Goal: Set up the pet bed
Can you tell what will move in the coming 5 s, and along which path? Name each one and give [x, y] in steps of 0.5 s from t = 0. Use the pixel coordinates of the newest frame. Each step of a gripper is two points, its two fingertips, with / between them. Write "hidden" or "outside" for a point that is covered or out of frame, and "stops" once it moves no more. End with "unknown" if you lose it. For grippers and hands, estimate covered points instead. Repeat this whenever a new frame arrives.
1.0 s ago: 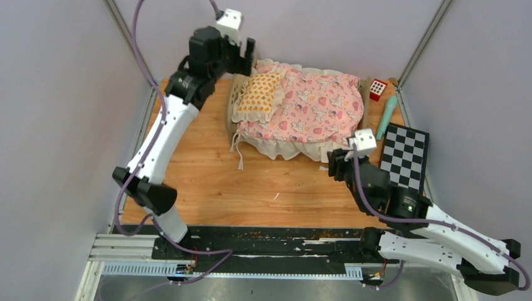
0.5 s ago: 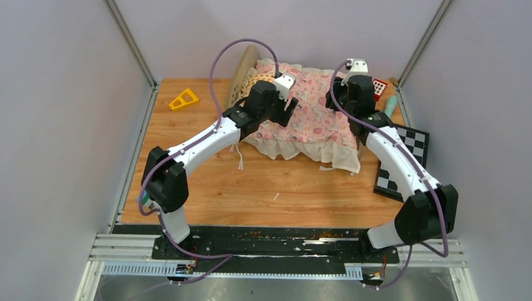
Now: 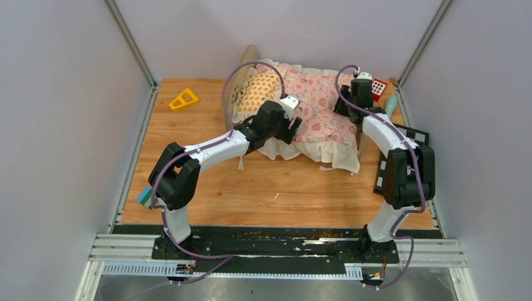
orange-patterned frilled pillow: [259, 94] [259, 94] [259, 94] [259, 94] [259, 94] [258, 97] [257, 98] [259, 95] [264, 72] [261, 78] [257, 84]
robot's left gripper: [279, 122]/[295, 132] [279, 124]/[296, 134] [280, 117]/[298, 127] [253, 100]/[277, 112] [213, 115]/[240, 125] [173, 128]/[203, 134] [174, 137]/[203, 144] [173, 138]/[202, 145] stops
robot's right gripper: [336, 105]/[344, 107] [341, 111]/[348, 112] [337, 140]/[339, 140] [338, 83]/[343, 85] [332, 87]/[342, 89] [262, 68]/[278, 69] [260, 92]/[277, 94] [269, 97]/[270, 97] [275, 67]/[276, 67] [267, 78]/[267, 79] [262, 85]/[264, 87]

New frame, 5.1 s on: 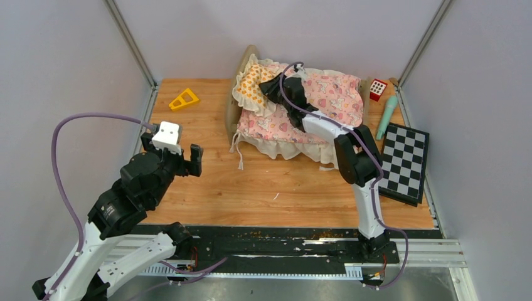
orange-patterned frilled pillow: [257, 85] [257, 86] [258, 104] [259, 104] [262, 102] [269, 98] [264, 89] [258, 90] stops
robot's left gripper: [173, 142]/[202, 149] [173, 142]/[202, 149] [174, 143]/[203, 150] [176, 144]/[204, 151] [178, 144]/[206, 152] [178, 144]/[206, 152] [179, 146]/[207, 153] [180, 147]/[207, 154] [180, 147]/[207, 155] [184, 154]/[211, 160] [175, 166]/[201, 167]
robot's right gripper: [261, 85]/[264, 87] [260, 82]/[270, 87] [259, 76]/[270, 79] [247, 76]/[265, 77] [258, 99]/[269, 98] [270, 94]/[271, 94] [266, 74]/[266, 74] [254, 83]/[258, 84] [249, 79]/[260, 81] [288, 85]/[304, 83] [339, 158]/[364, 155]

